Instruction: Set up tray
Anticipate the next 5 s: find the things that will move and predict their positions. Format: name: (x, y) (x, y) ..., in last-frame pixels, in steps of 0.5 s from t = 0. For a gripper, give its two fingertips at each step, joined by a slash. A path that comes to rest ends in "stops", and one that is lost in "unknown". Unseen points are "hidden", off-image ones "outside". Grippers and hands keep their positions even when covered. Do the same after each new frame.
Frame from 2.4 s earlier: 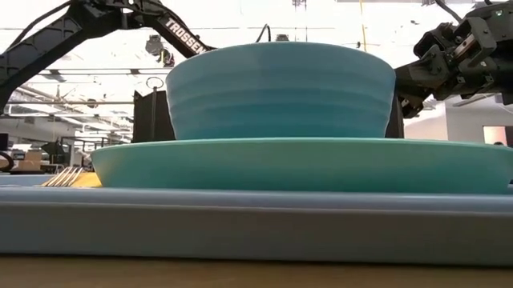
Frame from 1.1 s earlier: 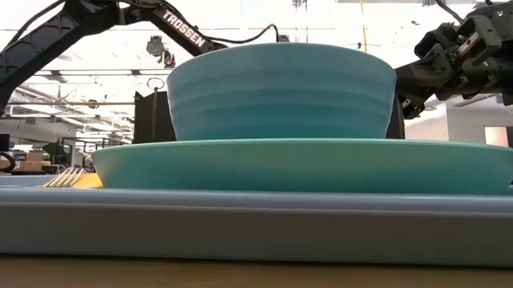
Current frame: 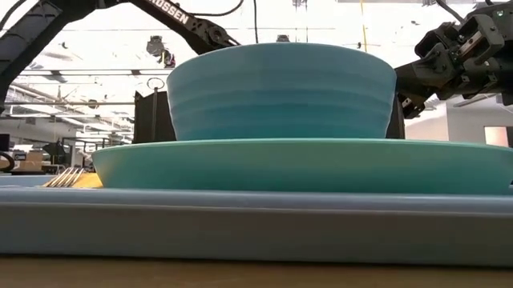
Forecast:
robot's left gripper: (254, 149)/(260, 147) (244, 174)/(258, 172) (245, 178)/(257, 178) (247, 181)/(257, 181) (248, 182)/(248, 182) (247, 180)/(255, 179) (228, 198)/(236, 198) (231, 188)/(239, 186) (231, 176)/(239, 175) (232, 188)/(241, 188) (233, 188)/(242, 186)
robot's right gripper: (388, 78)/(384, 84) (387, 77)/(383, 83) (387, 77)/(383, 83) (387, 71)/(383, 77) (387, 71)/(383, 77) (388, 71)/(383, 77) (389, 69)/(385, 75) (390, 68)/(385, 75) (391, 67)/(386, 73) stops

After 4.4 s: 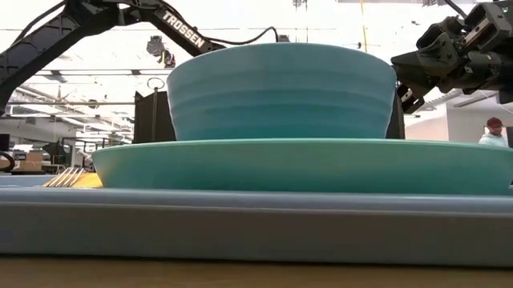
robot's left gripper: (233, 188)/(241, 187) (234, 188)/(242, 186) (234, 187)/(243, 186) (244, 181)/(253, 178) (247, 182)/(255, 180) (245, 187)/(254, 186) (240, 189)/(241, 189) (245, 186)/(245, 186) (243, 191)/(250, 191) (241, 203)/(242, 203) (246, 166)/(246, 166)

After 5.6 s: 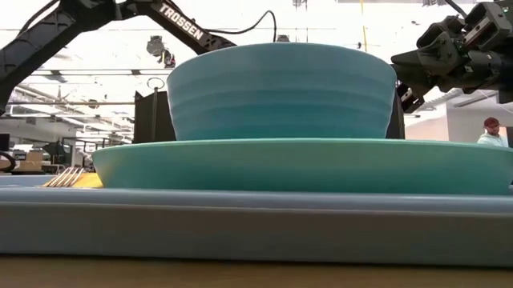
robot's left gripper: (249, 174)/(259, 173) (249, 181)/(257, 181) (249, 181)/(256, 179) (249, 176)/(252, 175) (304, 80)/(305, 80) (236, 61)/(236, 61) (218, 43)/(218, 43) (217, 51)/(217, 51) (217, 54)/(216, 52) (217, 55)/(216, 53) (216, 59)/(216, 57)
robot's right gripper: (391, 64)/(386, 71) (391, 64)/(386, 70) (391, 64)/(386, 70) (386, 60)/(382, 67) (349, 83)/(350, 86) (318, 132)/(321, 134) (292, 156)/(295, 158) (288, 161)/(295, 165) (286, 167)/(292, 171) (275, 174)/(281, 179) (269, 169)/(269, 170)

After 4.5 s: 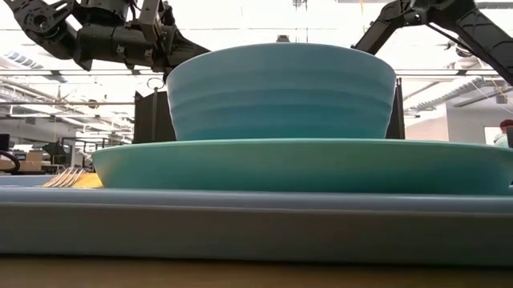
metal spoon: hidden hidden hidden (173, 65) (115, 100) (67, 129) (63, 136) (61, 144) (58, 138) (65, 152) (79, 178)
robot's left gripper: (217, 55)/(216, 53) (216, 59)/(216, 57) (216, 59)/(216, 57) (206, 36)/(205, 33) (197, 32)/(196, 30) (196, 35)/(196, 32) (196, 34)/(195, 32) (196, 34)/(195, 32) (196, 34)/(196, 31) (196, 34)/(196, 31) (196, 45)/(196, 43)
robot's right gripper: (275, 174)/(281, 179) (269, 169)/(269, 170) (254, 124)/(254, 124) (231, 64)/(231, 64) (172, 51)/(172, 51) (130, 105)/(130, 105) (127, 114)/(127, 114) (123, 110)/(125, 114) (110, 93)/(114, 104) (111, 93)/(116, 105) (150, 83)/(153, 95)

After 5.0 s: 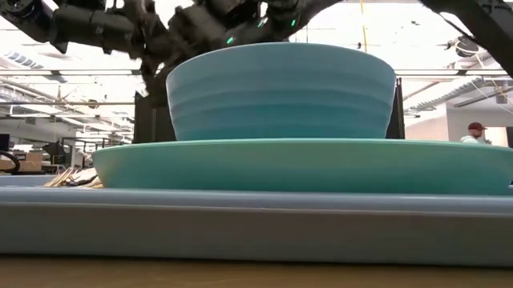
yellow-handled knife: hidden hidden hidden hidden hidden hidden hidden hidden hidden (129, 101) (80, 133)
robot's left gripper: (196, 45)/(196, 43) (185, 121)/(187, 119) (194, 158)/(196, 158) (197, 179)/(200, 178) (186, 177)/(201, 175) (187, 188)/(202, 186) (178, 197)/(184, 197) (181, 172)/(187, 171) (170, 95)/(176, 91) (116, 112)/(128, 101) (29, 117)/(50, 107)
robot's right gripper: (150, 83)/(153, 95) (257, 38)/(257, 47) (314, 36)/(314, 44) (325, 32)/(325, 39) (325, 32)/(325, 40) (324, 29)/(324, 37) stops

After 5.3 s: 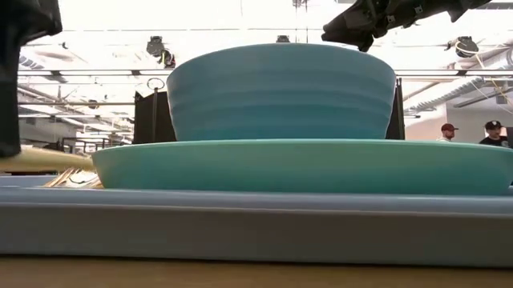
yellow-handled knife: (54, 162) (44, 174) (49, 180) (53, 186) stops
robot's left gripper: outside outside outside outside/(9, 156) outside (116, 67)/(127, 54) (134, 89)/(135, 74) (138, 101)/(138, 86) (138, 103)/(136, 88) stops
robot's right gripper: (325, 25)/(324, 34) (325, 25)/(324, 34) (325, 25)/(324, 34) (325, 25)/(324, 34) outside outside outside outside (419, 10)/(409, 23) (397, 38)/(391, 48) (398, 79)/(391, 89)

